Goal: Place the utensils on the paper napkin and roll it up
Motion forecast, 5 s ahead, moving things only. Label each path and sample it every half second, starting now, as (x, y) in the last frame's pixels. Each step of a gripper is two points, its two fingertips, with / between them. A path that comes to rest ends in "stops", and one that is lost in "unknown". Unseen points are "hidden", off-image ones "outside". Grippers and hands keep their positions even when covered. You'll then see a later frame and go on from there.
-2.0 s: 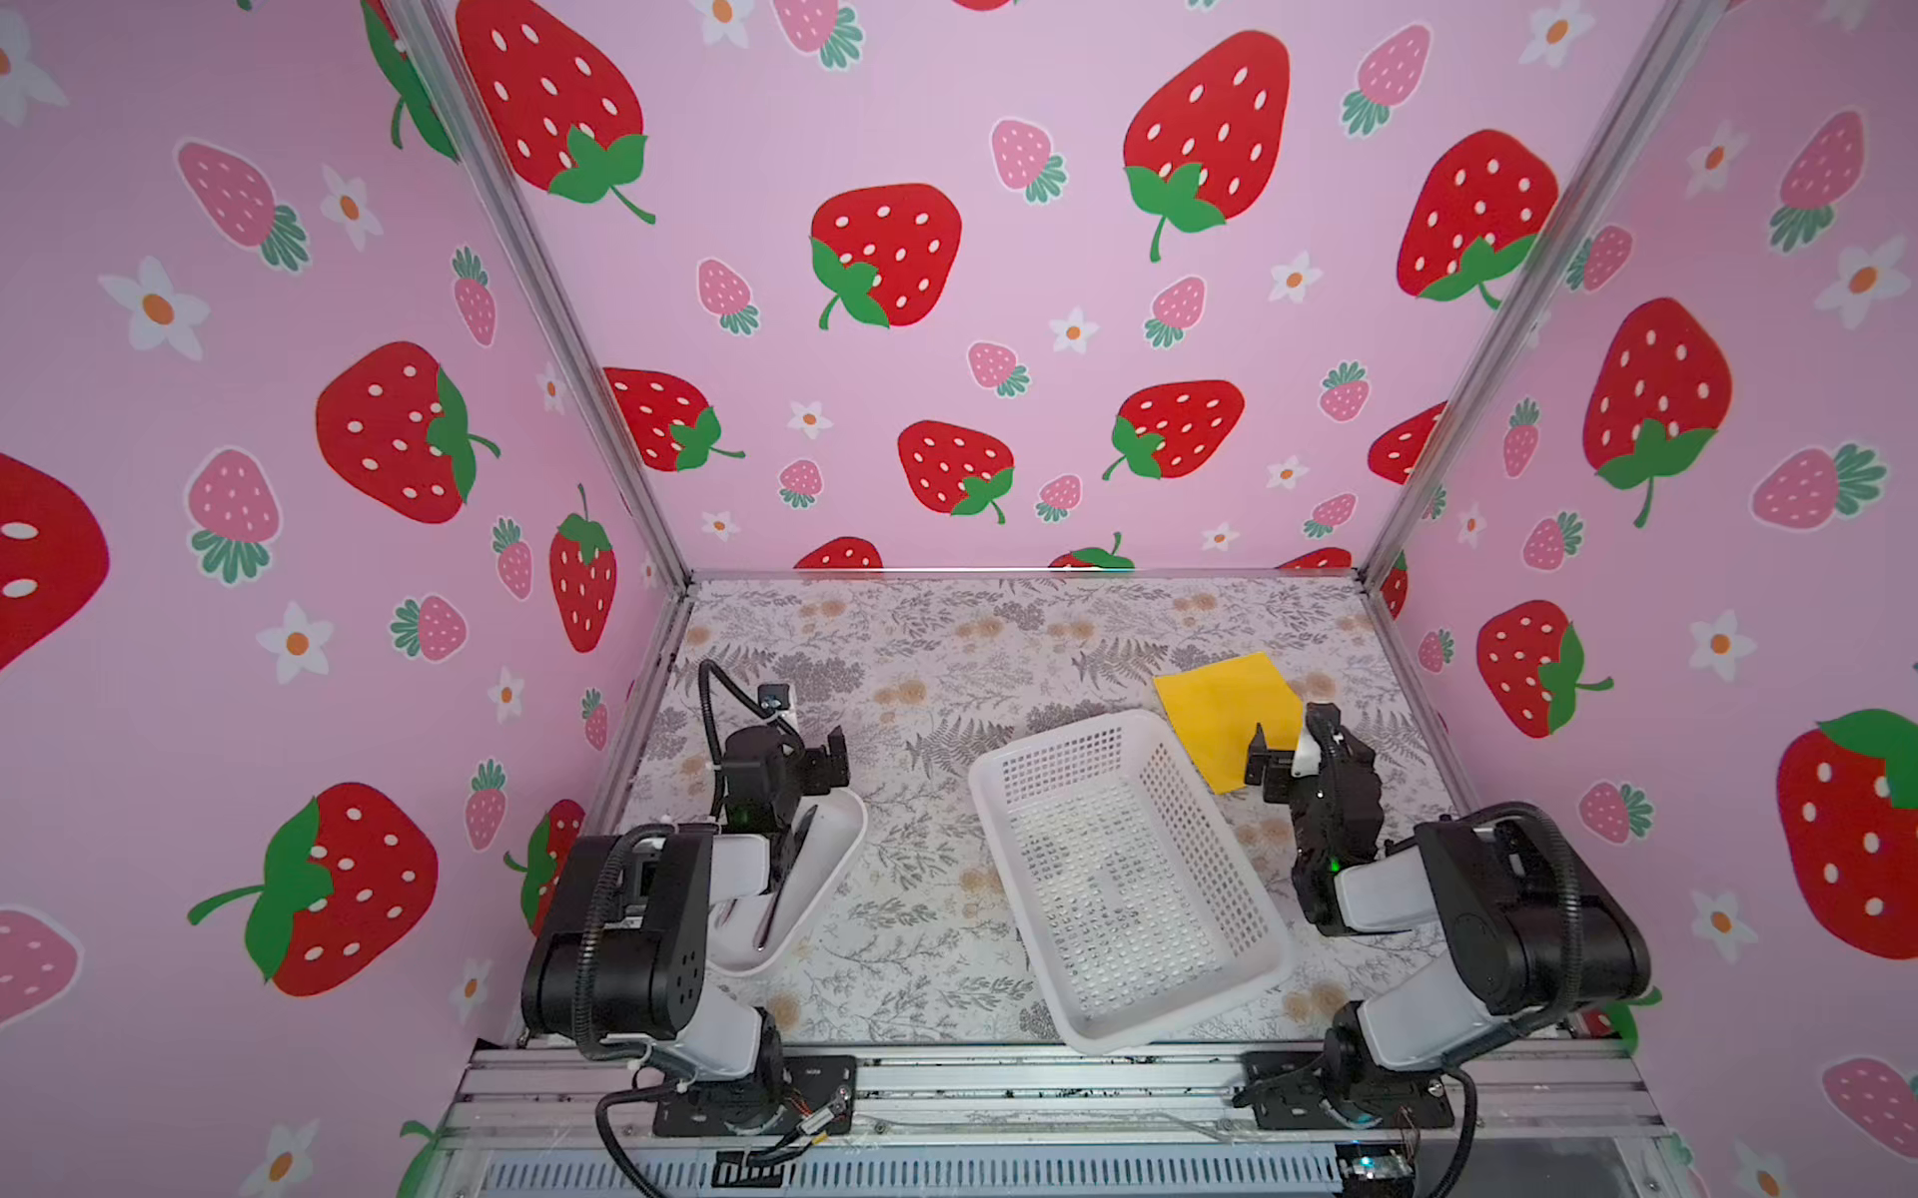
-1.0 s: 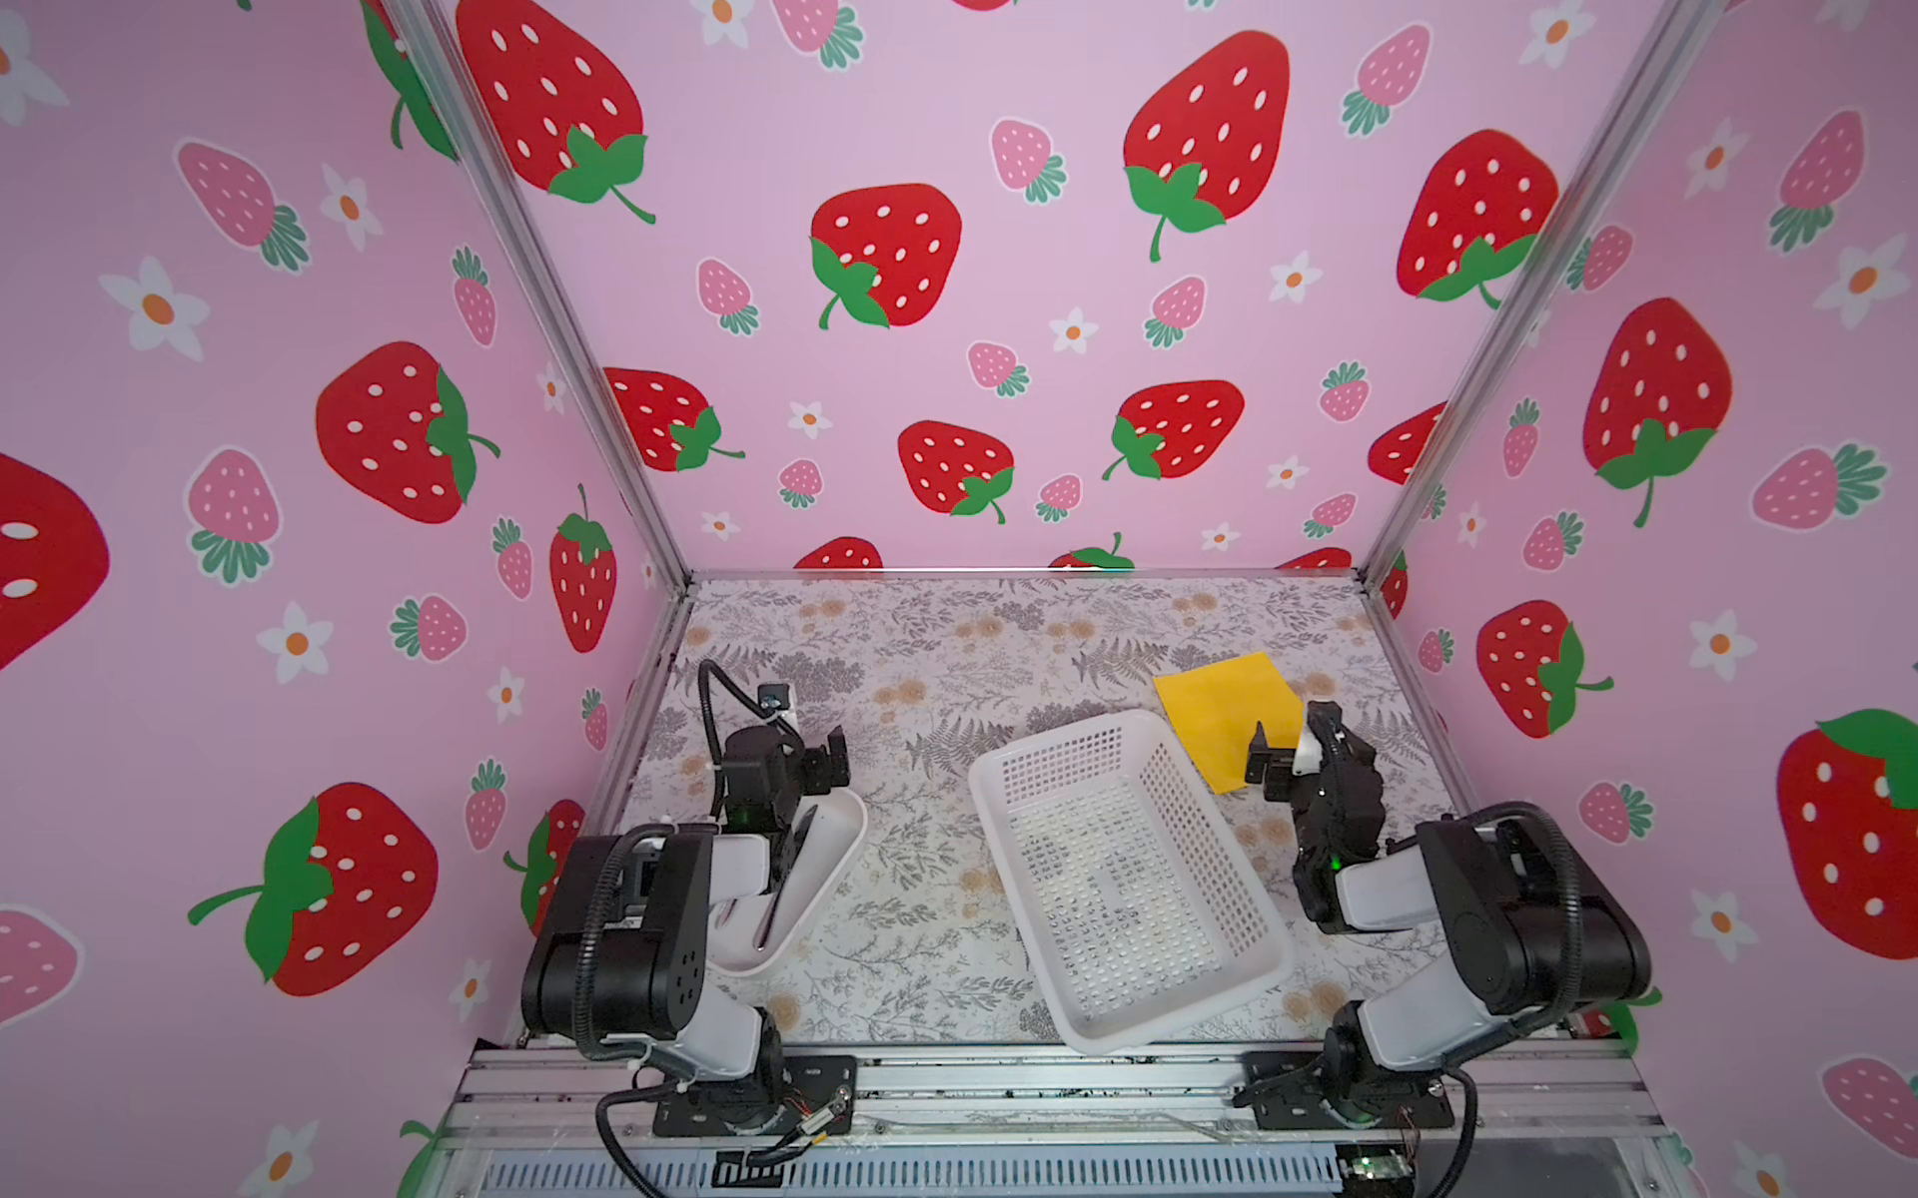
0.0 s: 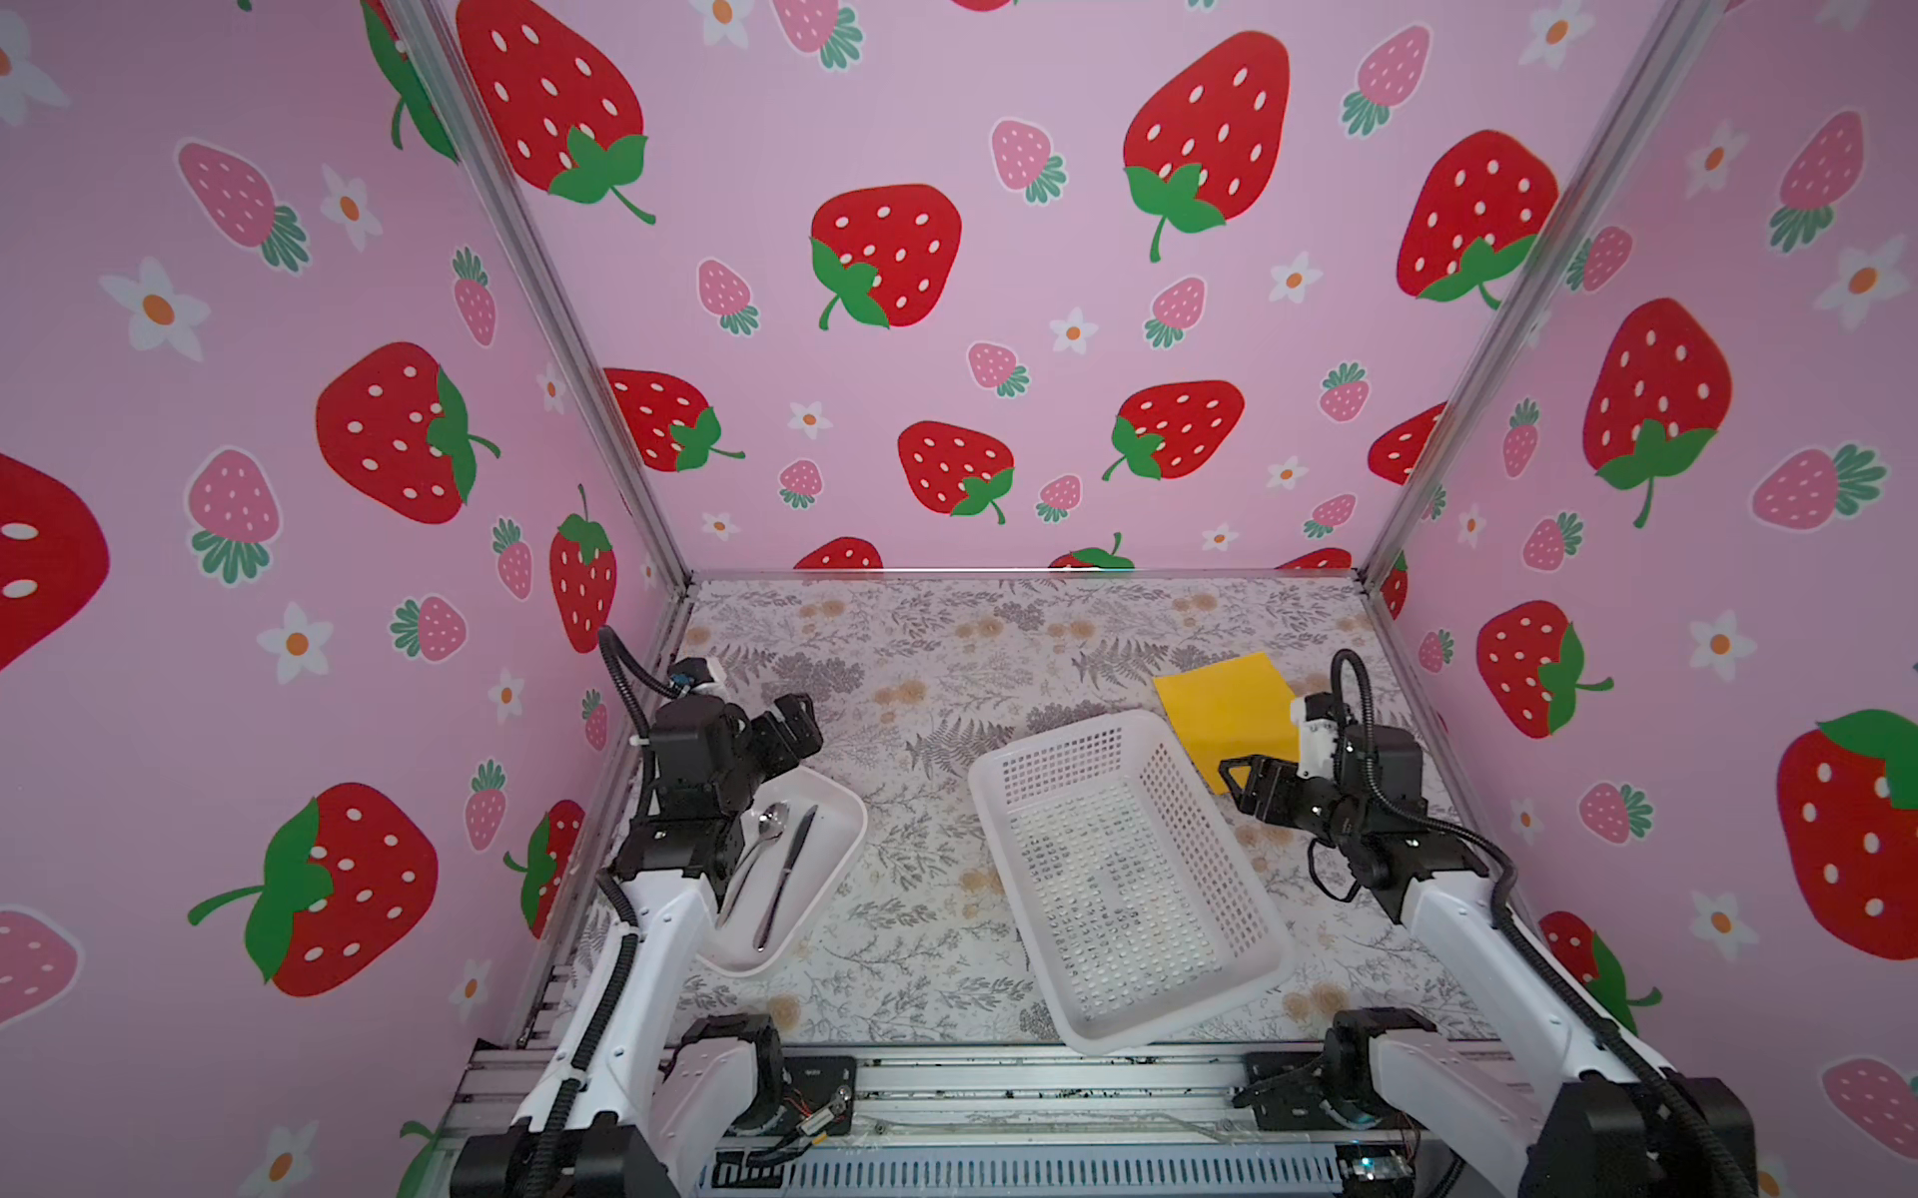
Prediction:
white perforated basket: (1127, 872) (1127, 872) (1061, 800) (1004, 692) (964, 673) (923, 655) (899, 644) stops
yellow paper napkin: (1238, 722) (1238, 722) (1238, 722) (1238, 722) (1238, 722) (1238, 722) (1233, 723) (1223, 727) (1172, 770) (1073, 863) (1076, 872)
robot's left gripper: (748, 731)/(811, 700) (782, 763)/(839, 730) (782, 767)/(840, 733) (784, 776)/(842, 742) (789, 778)/(847, 746) (809, 794)/(857, 762) (859, 844)/(910, 818) (863, 842)/(914, 816) (878, 817)/(930, 795) (949, 823)/(992, 816) (996, 846)/(1026, 842)
robot's right gripper: (1224, 763)/(1260, 774) (1181, 810)/(1201, 816) (1131, 760)/(1137, 762) (1080, 669)/(1085, 672) (994, 624)/(1005, 632) (1045, 610)/(1070, 626) (1226, 693)/(1255, 712) (1206, 714)/(1232, 727) (1146, 781)/(1173, 787) (1047, 877)/(1072, 876) (1086, 837)/(1106, 842)

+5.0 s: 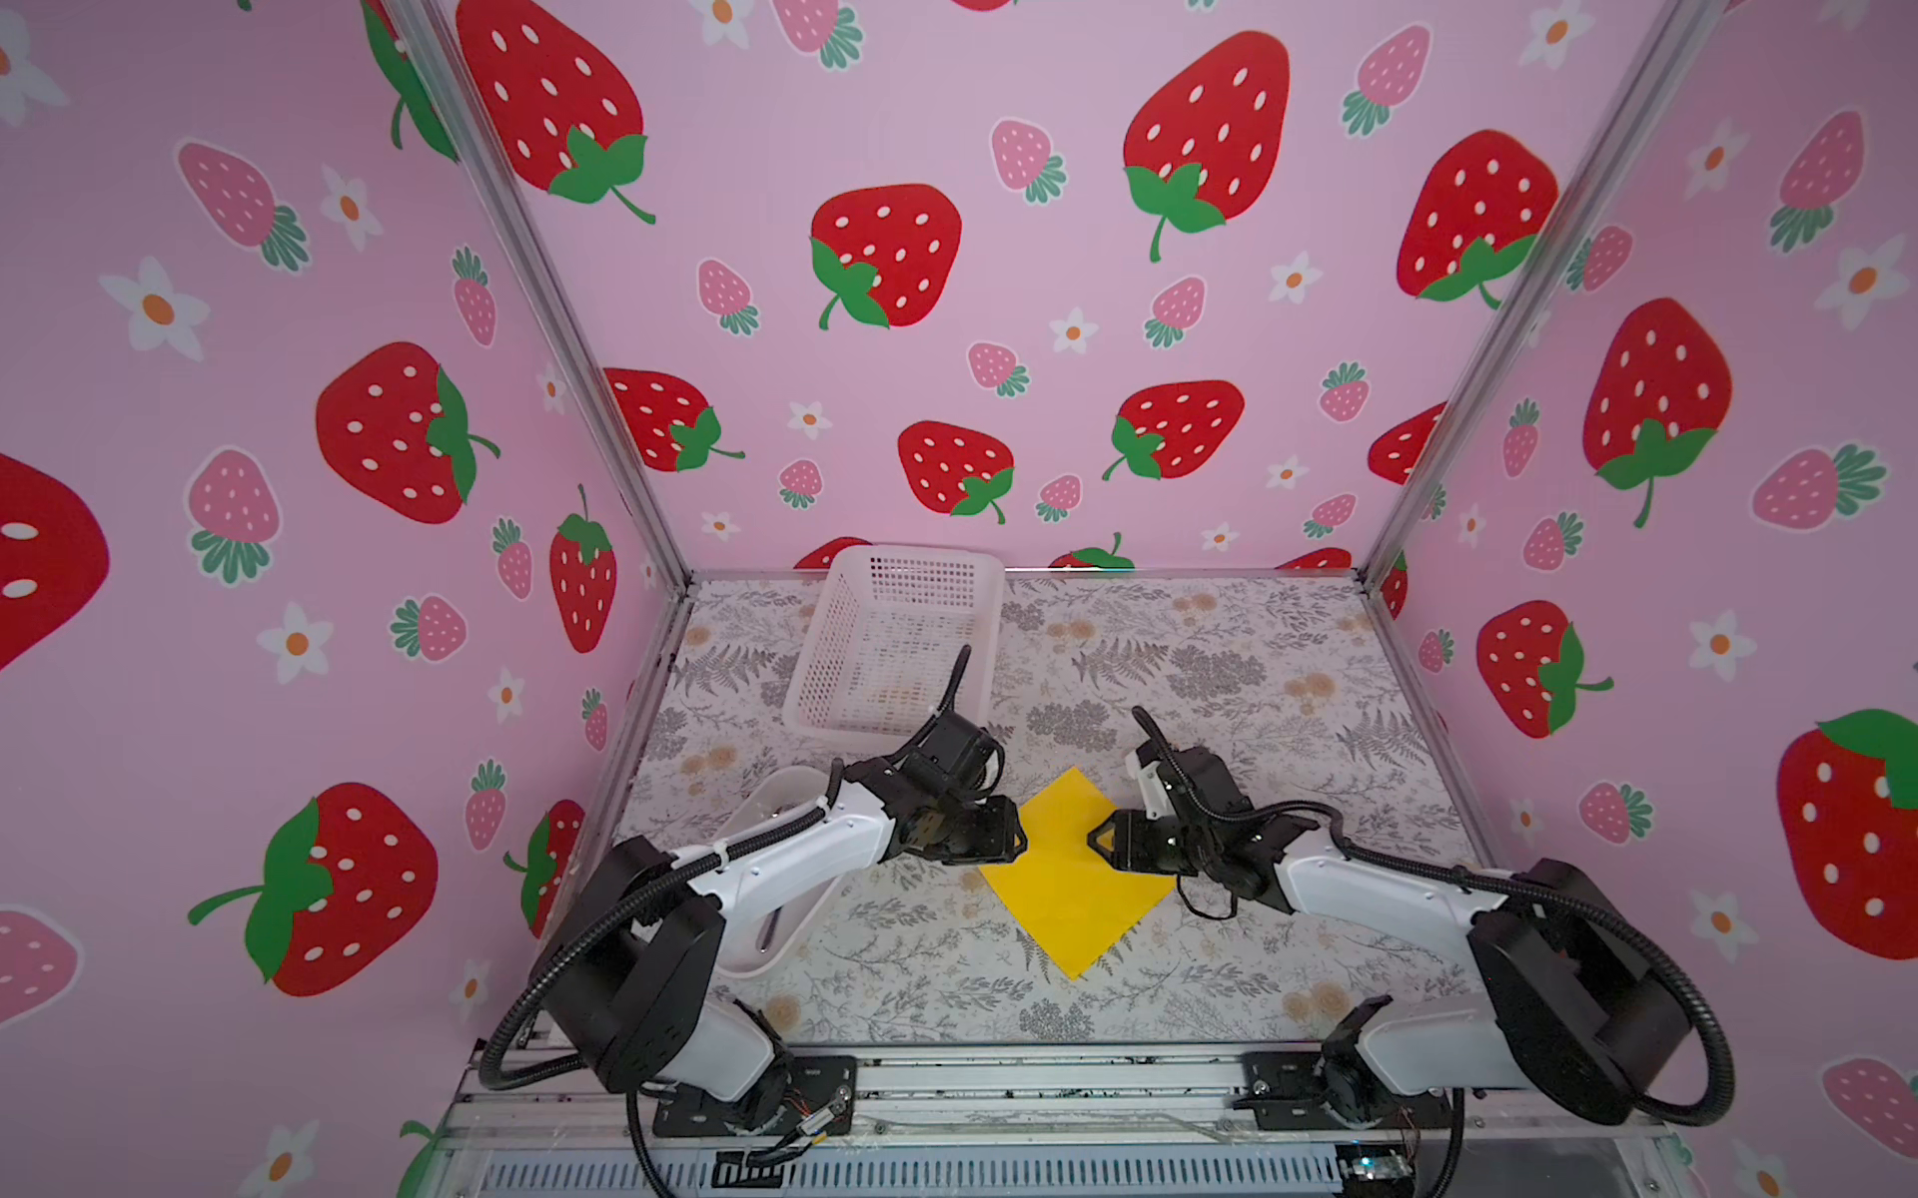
small white tray: (773, 872) (773, 872) (773, 872) (773, 872) (779, 876) (812, 882) (845, 877) stops
metal fork: hidden hidden hidden hidden hidden (791, 879) (824, 875) (824, 875) (824, 875) (830, 872) (841, 869)
metal knife: (785, 875) hidden hidden (785, 875) (794, 879) (827, 885) (860, 881) stops
robot's left gripper: (996, 846)/(1026, 842) (998, 863)/(1025, 857) (999, 848)/(1031, 841) (894, 827)/(942, 817) (838, 873)/(884, 855) (899, 869)/(932, 854) (908, 831)/(944, 817) (811, 861)/(844, 844) (820, 871)/(850, 856) (834, 863)/(850, 855) (842, 856)/(849, 852)
robot's right gripper: (1086, 837)/(1106, 842) (1118, 845)/(1137, 852) (1121, 827)/(1140, 833) (1118, 806)/(1143, 812) (1116, 795)/(1141, 801) (1117, 798)/(1143, 805) (1114, 800)/(1139, 807) (1034, 819)/(1058, 807) (972, 846)/(998, 825) (976, 836)/(1003, 814) (982, 832)/(1010, 811)

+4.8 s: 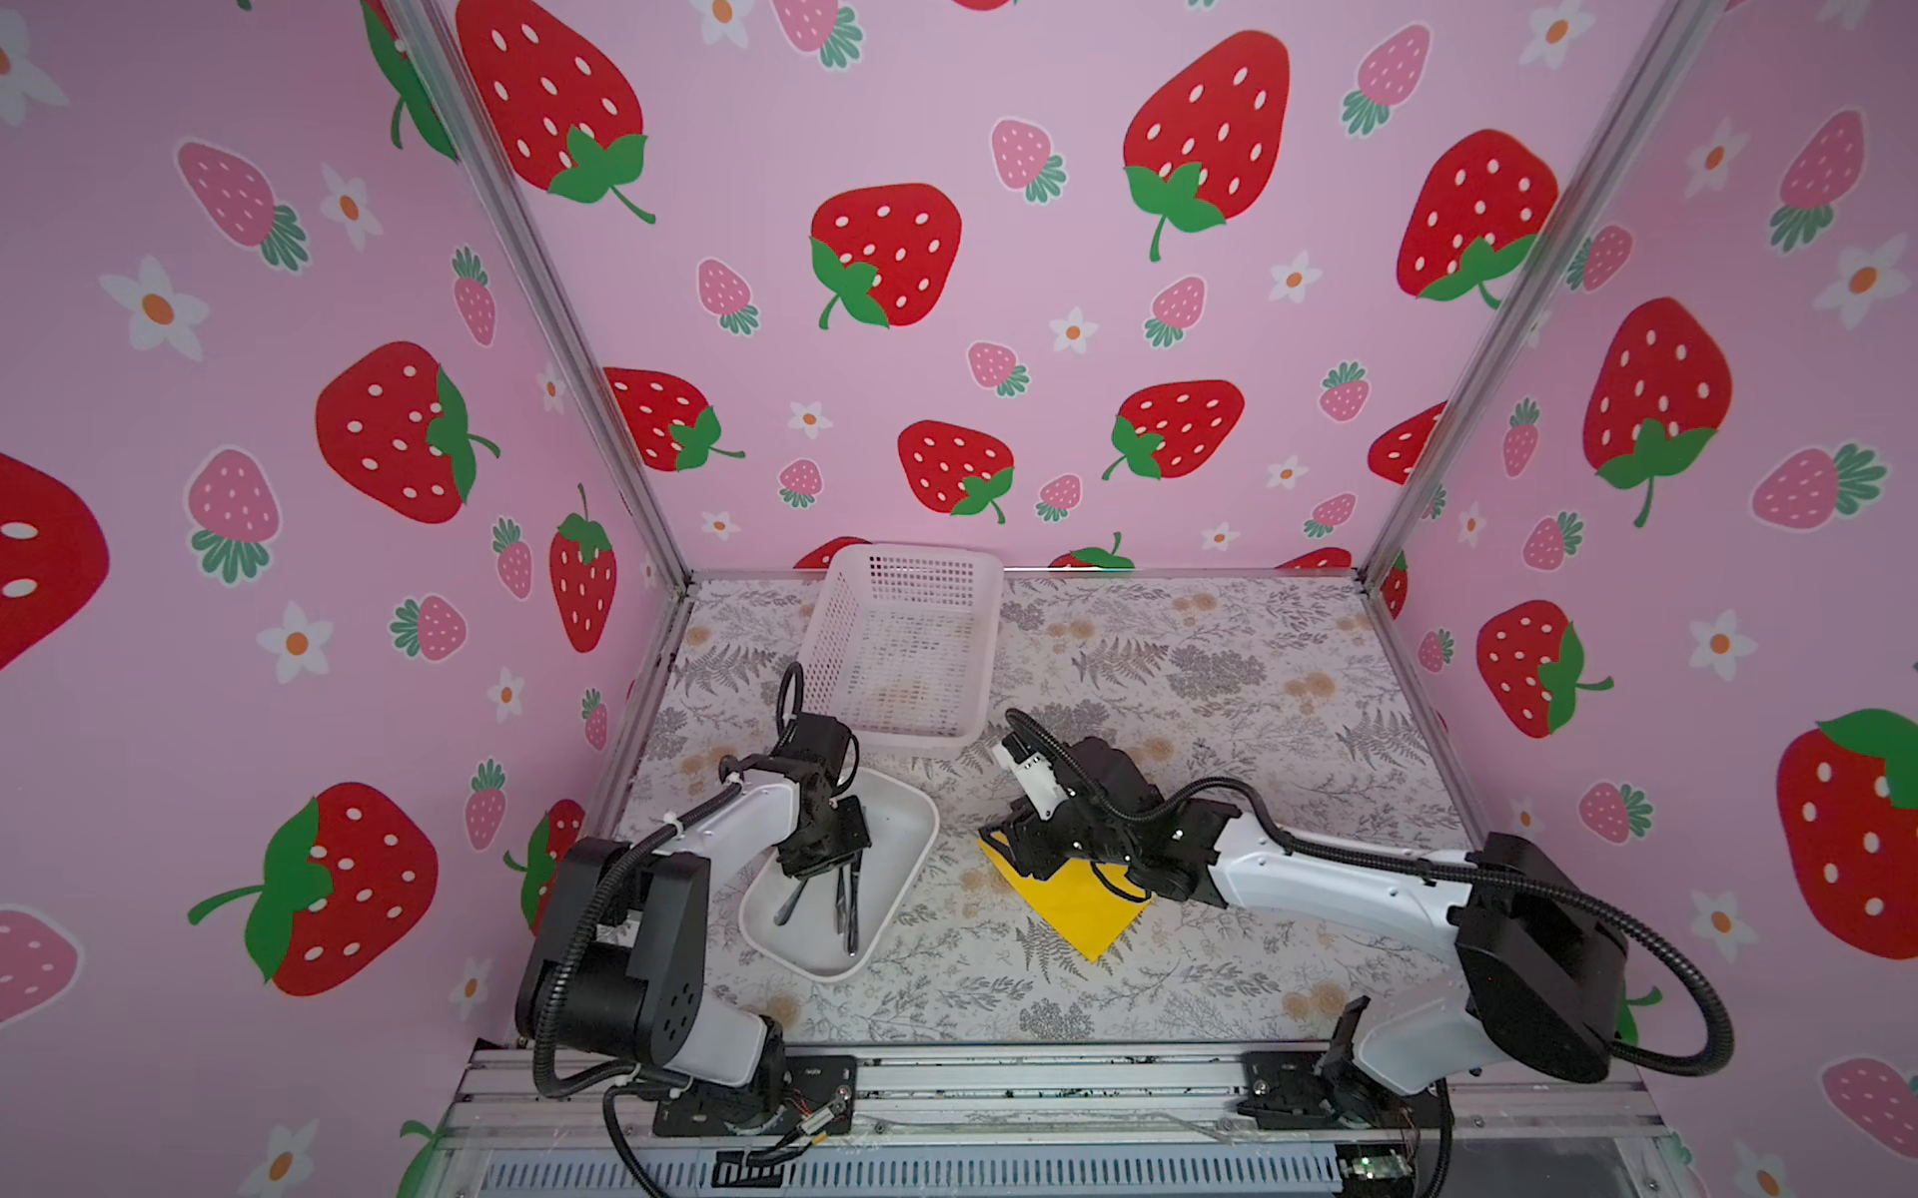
metal fork: (839, 869) (844, 870) (854, 871) (884, 866) (946, 851) (1028, 838) (1100, 830) stops
robot's left gripper: (841, 856)/(848, 853) (845, 852)/(851, 850) (849, 860)/(852, 859) (889, 852)/(891, 852) (925, 815)/(927, 815) (1060, 827)/(1062, 827) (1100, 812)/(1102, 812) stops
robot's right gripper: (980, 833)/(1008, 812) (983, 832)/(1012, 811) (998, 812)/(1030, 792) (1018, 807)/(1052, 789) (1074, 782)/(1113, 776) (1154, 803)/(1188, 813) (1147, 817)/(1180, 827) stops

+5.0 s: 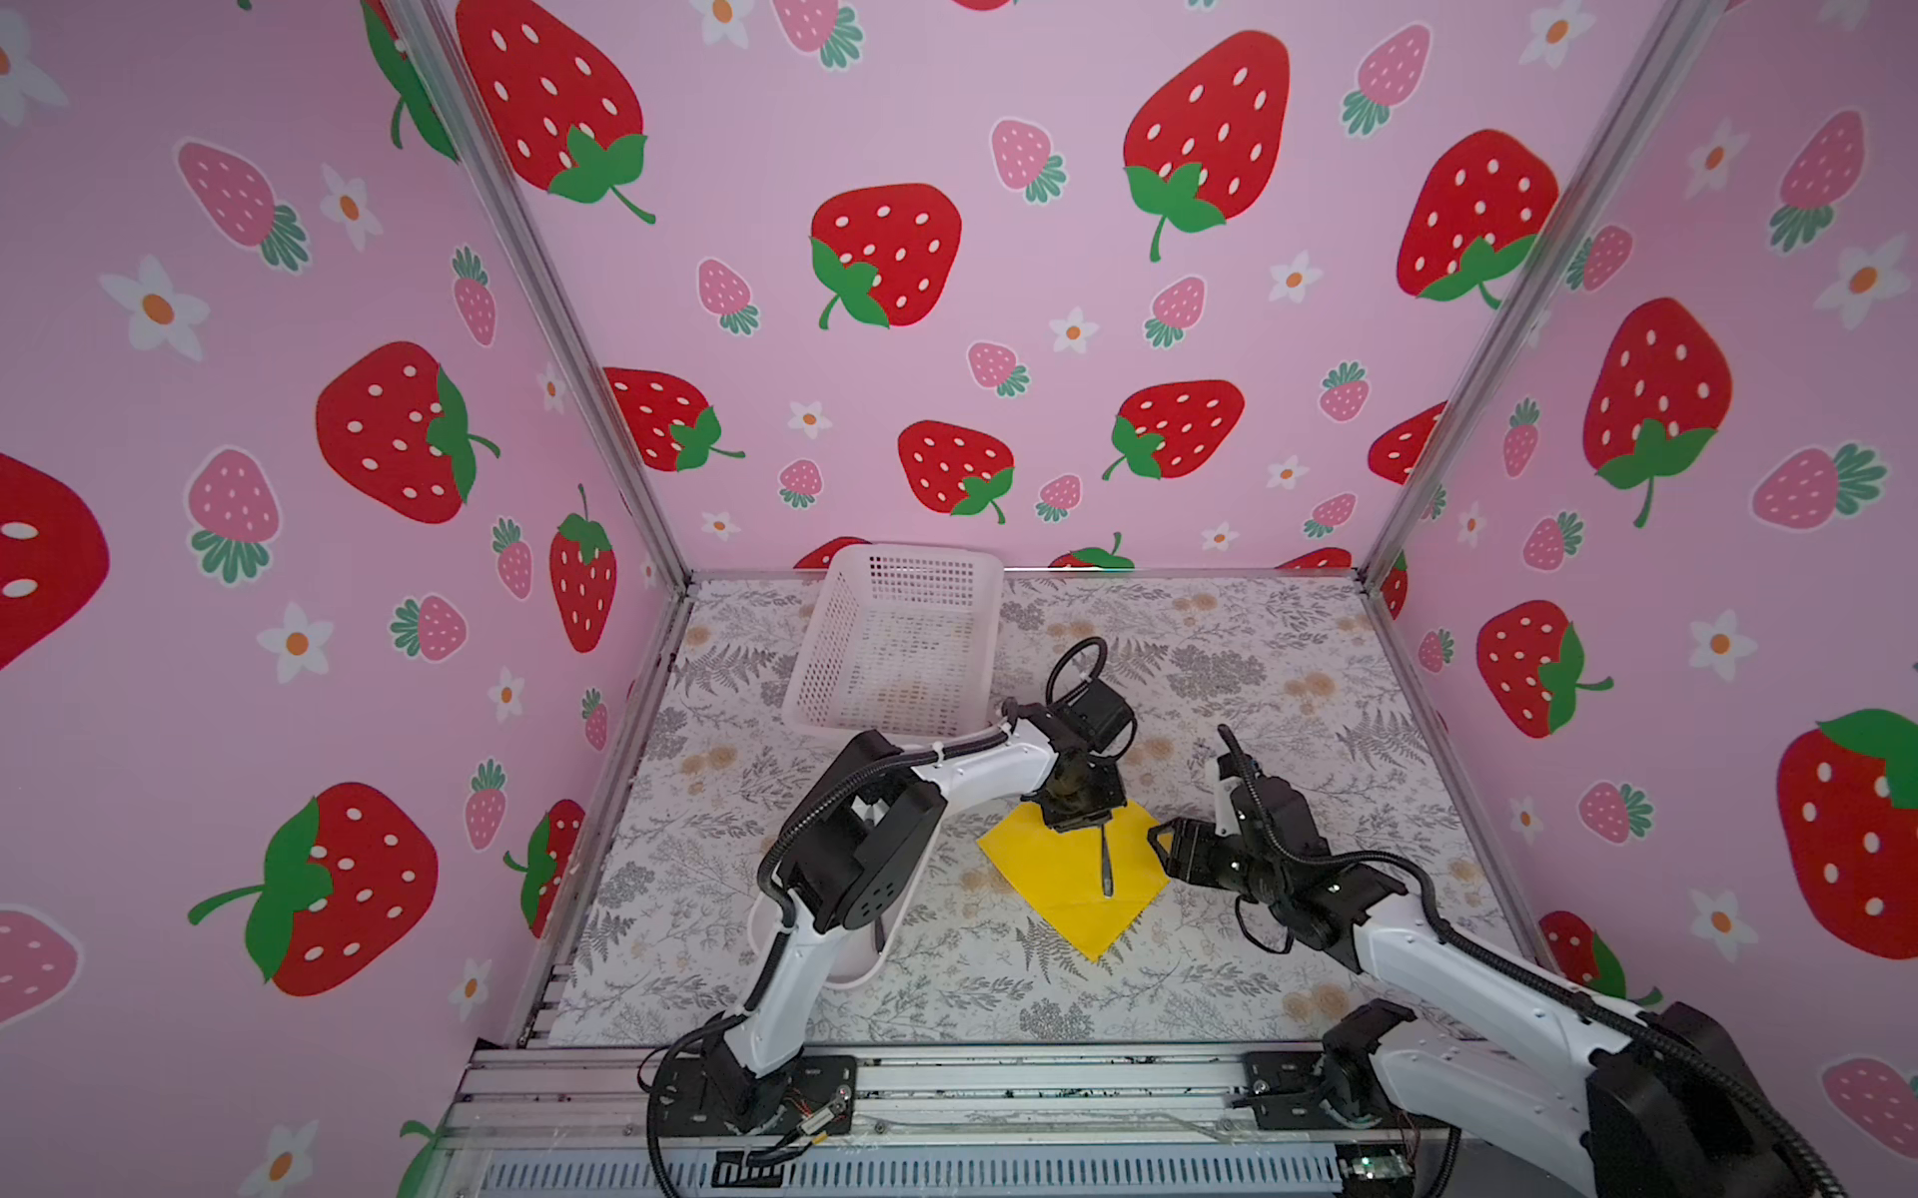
robot's left gripper: (1099, 816)/(1103, 814) (1080, 757)/(1091, 755) (898, 796)/(924, 788) (810, 859)/(841, 835) (811, 863)/(844, 840) (793, 842)/(828, 822) (792, 864)/(826, 843) (792, 862)/(826, 838) (801, 857)/(826, 836) (807, 880)/(828, 864) (822, 870)/(834, 862)
robot's right gripper: (1150, 830)/(1183, 839) (1145, 814)/(1178, 822) (1075, 801)/(1101, 795) (899, 873)/(932, 838) (879, 878)/(912, 842) (882, 878)/(916, 841) (922, 879)/(957, 839) (939, 881)/(974, 840) (945, 874)/(981, 834) stops

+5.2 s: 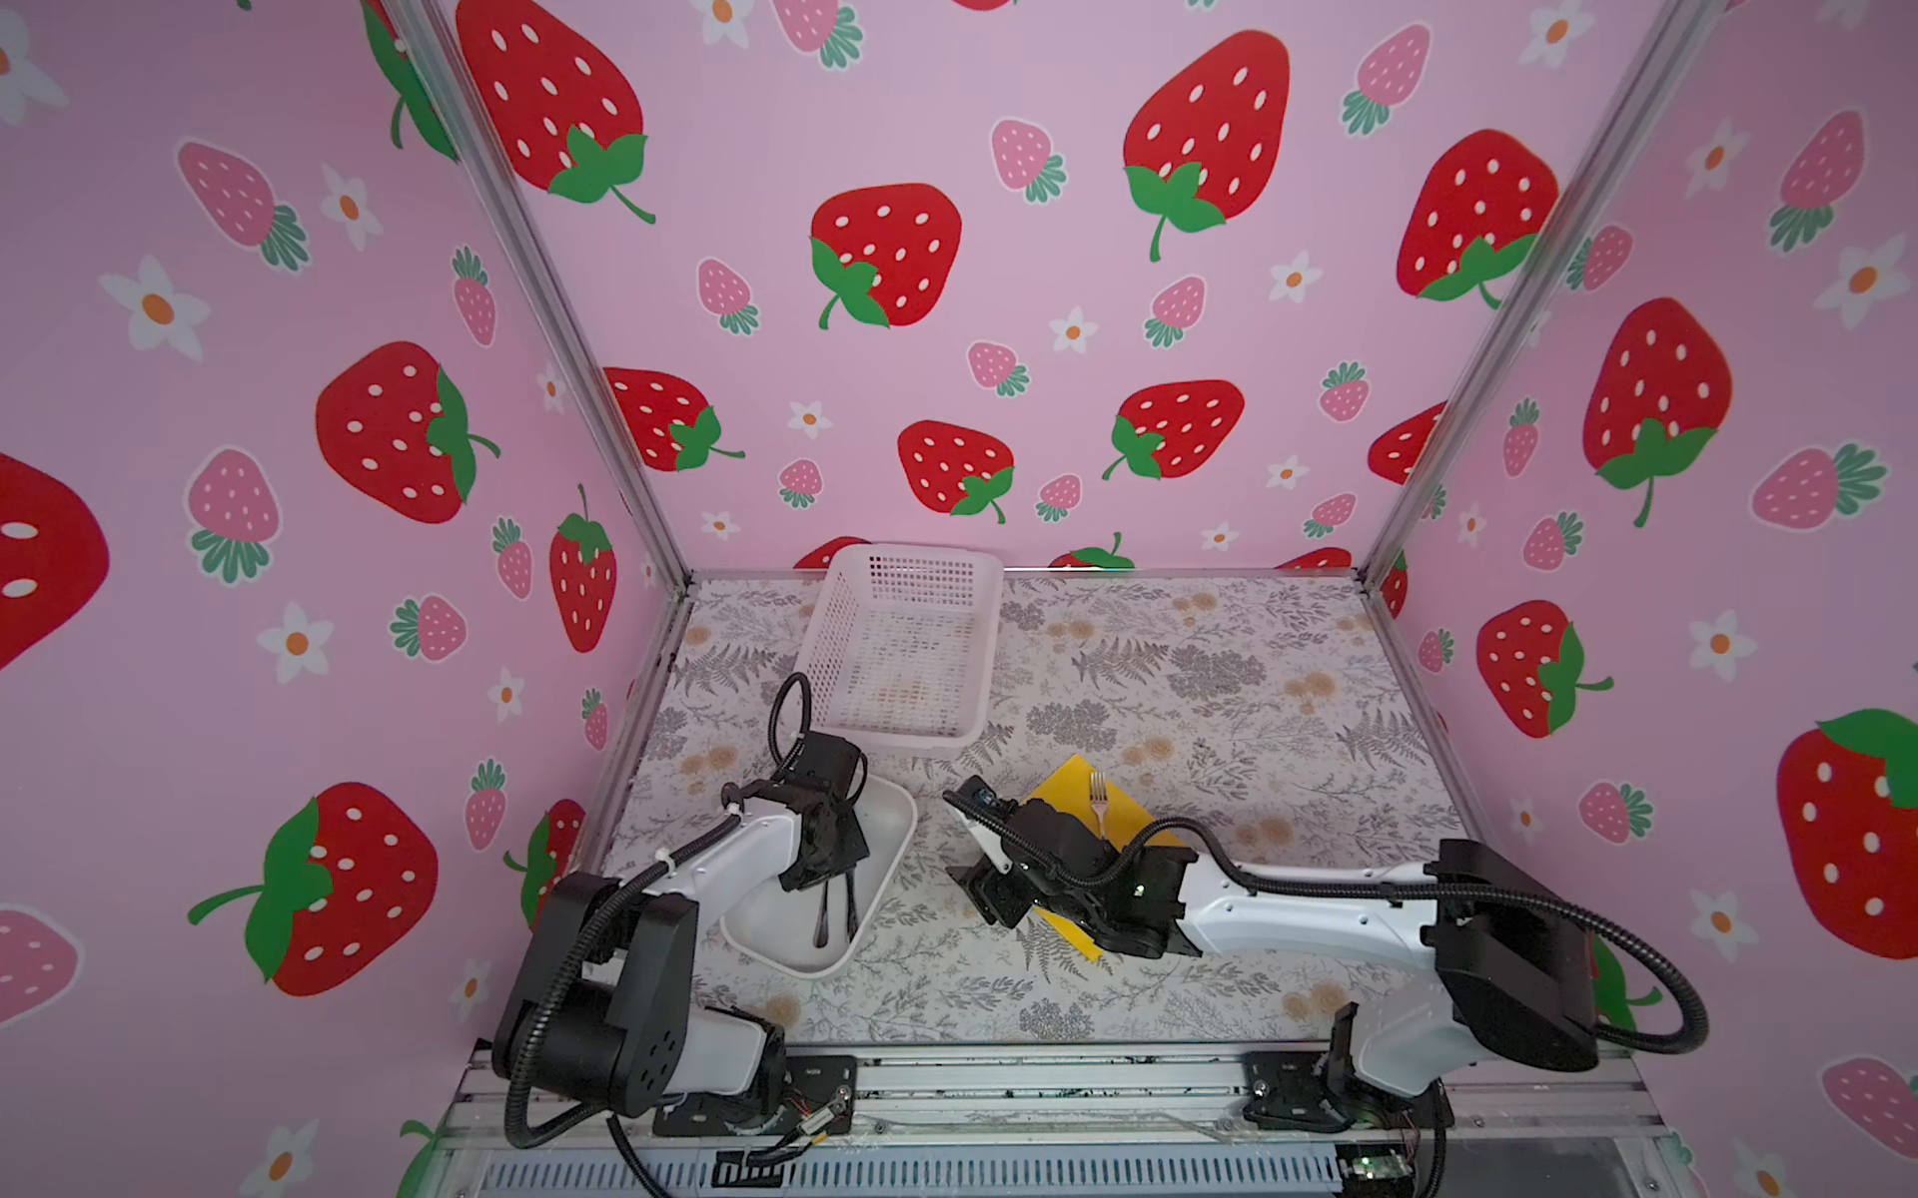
metal spoon: (824, 881) (836, 878) (841, 873) (837, 872) (843, 846) (907, 816) (1051, 825) (1075, 829) stops
robot's left gripper: (829, 863)/(841, 856) (840, 867)/(847, 864) (846, 862)/(852, 859) (841, 862)/(842, 862) (836, 817)/(837, 817) (912, 788)/(913, 788) (1068, 796)/(1069, 796) (1077, 819)/(1078, 819) stops
robot's right gripper: (949, 866)/(986, 828) (951, 865)/(989, 827) (954, 863)/(992, 826) (956, 859)/(994, 823) (1007, 813)/(1053, 789) (1080, 786)/(1127, 779) (1134, 798)/(1176, 805) (1142, 820)/(1182, 830) stops

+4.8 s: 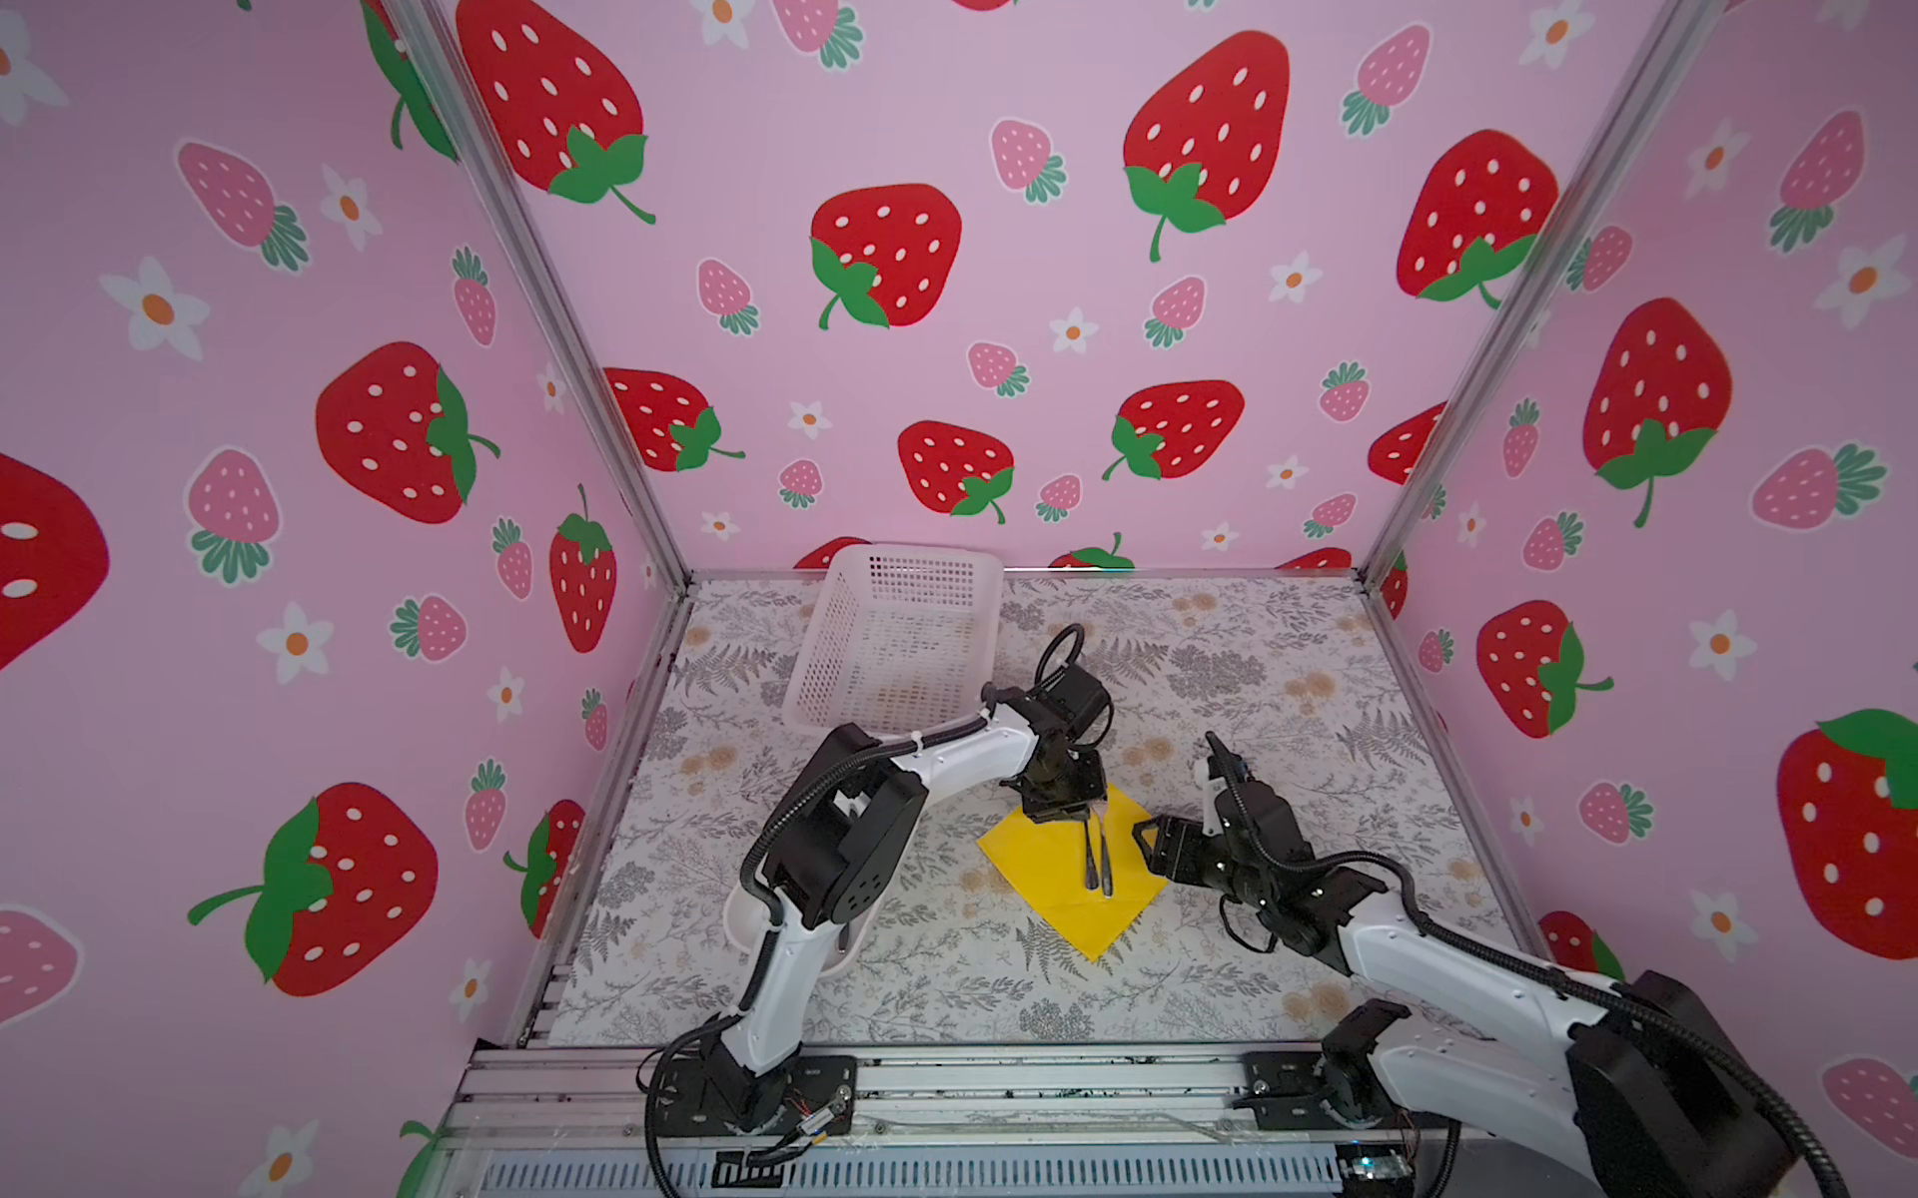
robot's left gripper: (1086, 812)/(1086, 812) (1083, 818)/(1088, 817) (1079, 806)/(1093, 802) (1017, 786)/(1039, 784) (881, 804)/(910, 798) (824, 853)/(857, 837) (820, 887)/(856, 863) (832, 891)/(862, 872) (836, 893)/(861, 877) (849, 882)/(862, 874) (847, 882)/(863, 873)
robot's right gripper: (1135, 824)/(1174, 835) (1136, 822)/(1174, 833) (1138, 812)/(1174, 822) (1160, 780)/(1191, 789) (1022, 813)/(1054, 801) (899, 849)/(950, 815) (879, 856)/(934, 819) (887, 847)/(945, 813) (897, 845)/(957, 813) (907, 826)/(968, 812) (913, 821)/(973, 815)

